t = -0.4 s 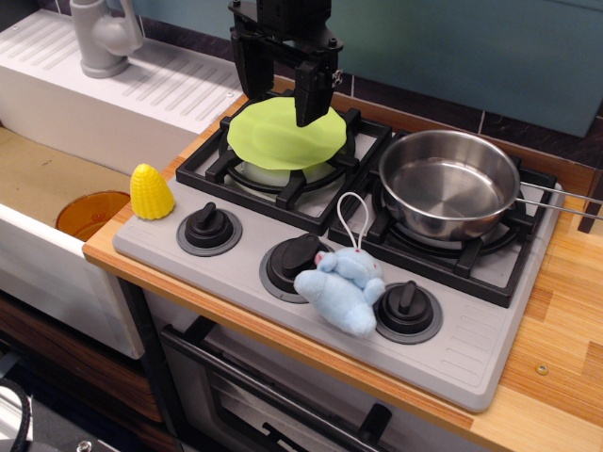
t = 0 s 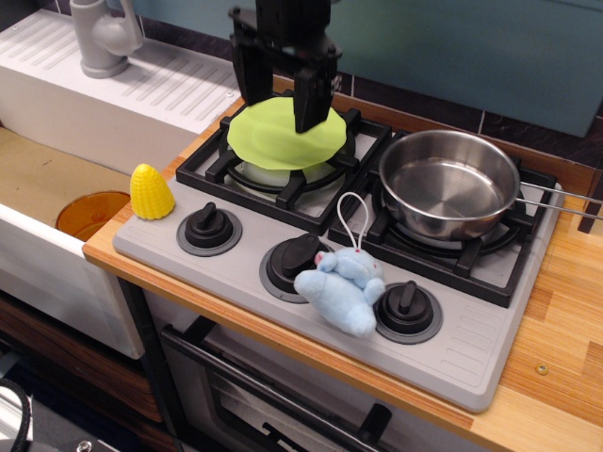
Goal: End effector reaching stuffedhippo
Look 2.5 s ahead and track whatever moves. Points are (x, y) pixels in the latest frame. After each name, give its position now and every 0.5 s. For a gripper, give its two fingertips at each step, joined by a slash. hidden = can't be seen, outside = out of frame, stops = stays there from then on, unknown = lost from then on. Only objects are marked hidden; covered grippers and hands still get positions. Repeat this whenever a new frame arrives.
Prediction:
black robot gripper: (253, 105)/(303, 132) (260, 145)/(314, 177) (252, 187)/(314, 223) (273, 220)/(343, 264) (325, 258)/(399, 305) (322, 268)/(389, 317)

